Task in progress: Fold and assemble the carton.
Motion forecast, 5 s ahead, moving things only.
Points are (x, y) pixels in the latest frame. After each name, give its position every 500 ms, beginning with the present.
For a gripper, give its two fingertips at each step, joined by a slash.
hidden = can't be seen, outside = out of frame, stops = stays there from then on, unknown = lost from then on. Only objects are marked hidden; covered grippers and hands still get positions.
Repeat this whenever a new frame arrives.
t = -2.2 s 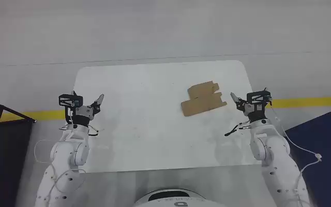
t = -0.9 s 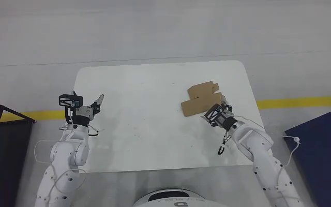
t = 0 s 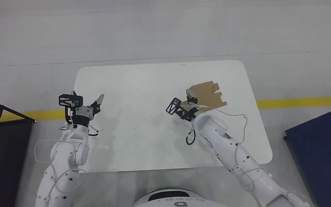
brown cardboard carton: (204, 99) (209, 97) (214, 95) (216, 94) (217, 93) (217, 91) (217, 86) (217, 81) (189, 87) (186, 83) (188, 84)
robot's right gripper: (173, 113)/(189, 90) (186, 112)/(204, 91) (216, 110)/(242, 96) (193, 100)/(219, 86) (204, 105)/(227, 91) (218, 106)/(241, 96) (222, 101)/(233, 95) (233, 87)/(233, 87) (204, 91)/(204, 91) (202, 89)/(203, 89) (221, 81)/(222, 81)

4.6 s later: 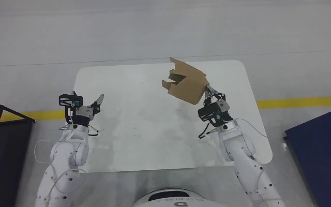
brown cardboard carton: (186, 82) (189, 85) (184, 98) (170, 118) (185, 102) (209, 78) (217, 71) (215, 76) (209, 79) (198, 82) (182, 90)
robot's left gripper: (72, 93)/(107, 97) (72, 93)/(107, 97) (72, 93)/(107, 97) (72, 93)/(107, 97) (72, 93)/(107, 97) (72, 93)/(107, 97) (72, 93)/(107, 97) (72, 93)/(107, 97) (76, 91)/(110, 96) (125, 93)/(136, 110) (142, 98)/(117, 99)
robot's right gripper: (205, 85)/(205, 84) (223, 81)/(223, 81) (191, 100)/(191, 100) (178, 114)/(178, 114) (179, 113)/(179, 112) (214, 82)/(214, 81) (205, 89)/(205, 88) (205, 89)/(205, 88) (199, 90)/(199, 90) (194, 95)/(194, 95) (172, 110)/(172, 109)

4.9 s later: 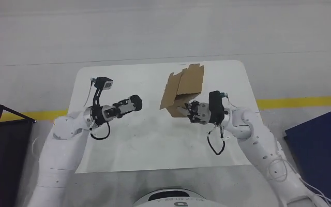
brown cardboard carton: (183, 90) (180, 90) (177, 89) (165, 83) (142, 68) (149, 76) (157, 93) (162, 98) (164, 99) (172, 68) (168, 68)
robot's left gripper: (141, 101)/(131, 108) (153, 93)/(131, 84) (166, 94)/(155, 87) (162, 85)/(159, 84) (132, 68)/(128, 67) (138, 75)/(137, 76) (150, 95)/(150, 96) (151, 99)/(151, 101) (149, 95)/(148, 98) (139, 92)/(132, 97) (143, 86)/(144, 95)
robot's right gripper: (176, 107)/(176, 107) (172, 109)/(172, 109) (169, 112)/(169, 111) (172, 109)/(172, 108) (211, 111)/(206, 80) (223, 106)/(215, 75) (186, 92)/(186, 79) (177, 94)/(176, 88) (174, 93)/(174, 93) (191, 66)/(191, 66) (181, 71)/(181, 70)

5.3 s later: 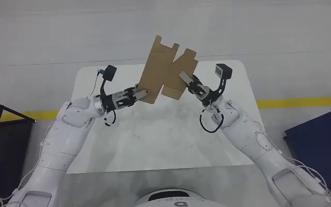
brown cardboard carton: (166, 71) (165, 72) (163, 73) (162, 73) (161, 73) (160, 73) (159, 75) (158, 78) (155, 83) (154, 83) (150, 79)
robot's left gripper: (148, 89)/(149, 94) (143, 92)/(142, 96) (143, 93)/(142, 97) (140, 90)/(139, 95) (140, 89)/(139, 93) (142, 91)/(140, 95) (143, 93)/(140, 96) (140, 93)/(137, 96) (137, 89)/(133, 92) (140, 93)/(139, 97) (142, 93)/(143, 97)
robot's right gripper: (180, 72)/(180, 72) (177, 75)/(177, 75) (177, 72)/(177, 72) (175, 73)/(175, 73) (173, 72)/(173, 72) (174, 71)/(174, 71) (173, 73)/(173, 73) (176, 80)/(170, 73) (171, 99)/(165, 83) (163, 99)/(164, 80) (152, 92)/(159, 76)

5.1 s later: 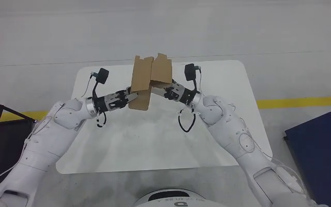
brown cardboard carton: (149, 78) (147, 77) (145, 73) (148, 68) (156, 67) (153, 72) (150, 76) (146, 76) (142, 80) (141, 82) (141, 84)
robot's left gripper: (139, 92)/(140, 96) (139, 92)/(141, 96) (139, 92)/(141, 96) (135, 90)/(136, 98) (115, 83)/(112, 87) (122, 74)/(100, 61) (132, 73)/(126, 66) (133, 75)/(134, 72) (137, 76)/(136, 71) (136, 78)/(136, 73) (136, 79)/(135, 73)
robot's right gripper: (152, 91)/(159, 75) (150, 90)/(158, 74) (151, 84)/(158, 74) (159, 75)/(159, 75) (166, 74)/(166, 74) (164, 77)/(164, 77) (160, 80)/(160, 80) (155, 81)/(155, 80) (152, 83)/(152, 83) (152, 84)/(152, 84) (146, 87)/(154, 80)

